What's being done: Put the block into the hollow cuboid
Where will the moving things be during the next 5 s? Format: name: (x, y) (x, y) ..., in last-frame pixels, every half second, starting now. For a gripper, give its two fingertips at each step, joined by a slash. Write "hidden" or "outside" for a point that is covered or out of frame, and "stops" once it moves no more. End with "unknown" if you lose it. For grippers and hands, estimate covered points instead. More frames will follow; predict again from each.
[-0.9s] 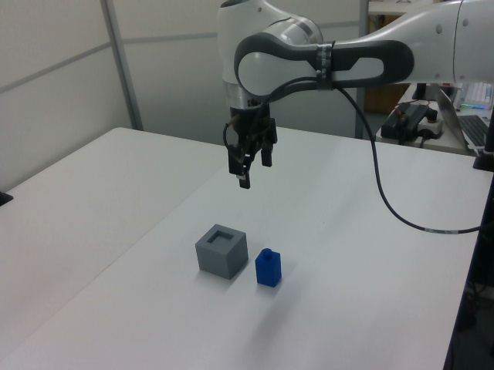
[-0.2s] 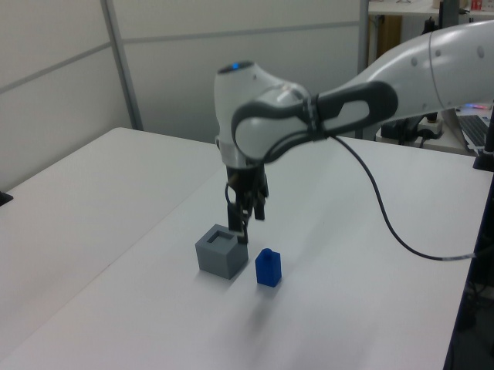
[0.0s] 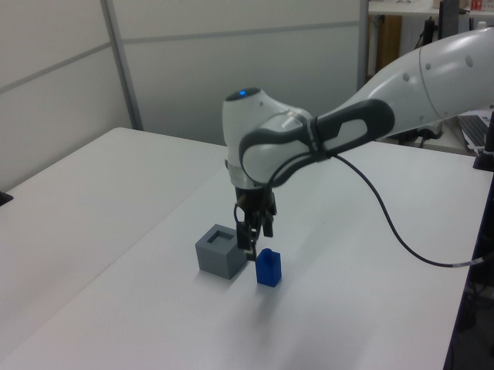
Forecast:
blue block: (268, 268) (268, 268) (268, 270) (257, 236) (235, 226) (222, 226) (219, 227) (220, 227) (221, 227) (223, 227) (227, 233)
gripper: (269, 238)/(253, 260) (279, 248)/(264, 271) (276, 257)/(265, 273) (271, 227)/(262, 239) (241, 203)/(230, 213) (232, 216)/(220, 226) (229, 215)/(218, 226) (230, 214)/(220, 225) (231, 214)/(221, 225) (233, 215)/(222, 225) (238, 224)/(227, 235)

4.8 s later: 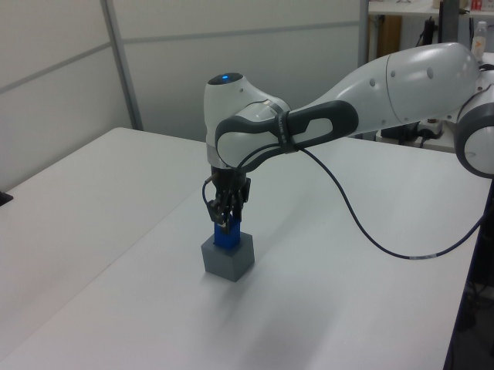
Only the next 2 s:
gripper: (237, 222)/(226, 233) (241, 220)/(223, 235) (256, 189)/(232, 207) (277, 176)/(254, 196) (280, 170)/(257, 190)

